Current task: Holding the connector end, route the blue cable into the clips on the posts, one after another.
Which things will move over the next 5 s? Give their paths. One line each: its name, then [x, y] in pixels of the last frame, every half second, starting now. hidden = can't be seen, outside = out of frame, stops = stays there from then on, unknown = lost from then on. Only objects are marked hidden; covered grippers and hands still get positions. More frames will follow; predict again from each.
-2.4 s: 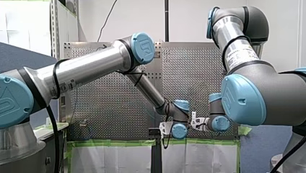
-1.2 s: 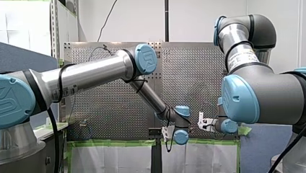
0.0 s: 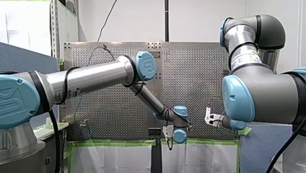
robot's left gripper: [184, 124] [183, 128] [184, 126] [183, 122] [179, 118] [177, 118] [177, 119] [178, 122] [181, 122] [182, 124] [188, 120]
robot's right gripper: [210, 121] [211, 119] [211, 119] [211, 119] [211, 116] [212, 114] [212, 118] stops

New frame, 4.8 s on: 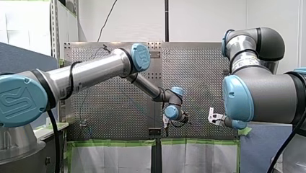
robot's left gripper: [187, 118] [185, 127] [190, 126] [192, 123] [190, 124] [190, 124] [189, 125] [188, 125] [190, 117] [181, 112] [174, 108]

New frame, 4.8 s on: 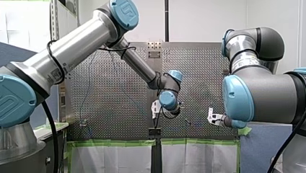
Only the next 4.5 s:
blue cable: [131, 97] [131, 97] [131, 96] [131, 95] [132, 92] [132, 91] stops
robot's left gripper: [177, 110] [170, 104] [159, 97] [154, 91] [147, 88] [141, 86] [138, 84] stops
robot's right gripper: [211, 120] [211, 120] [213, 120] [215, 122] [220, 120] [221, 111] [219, 103] stops

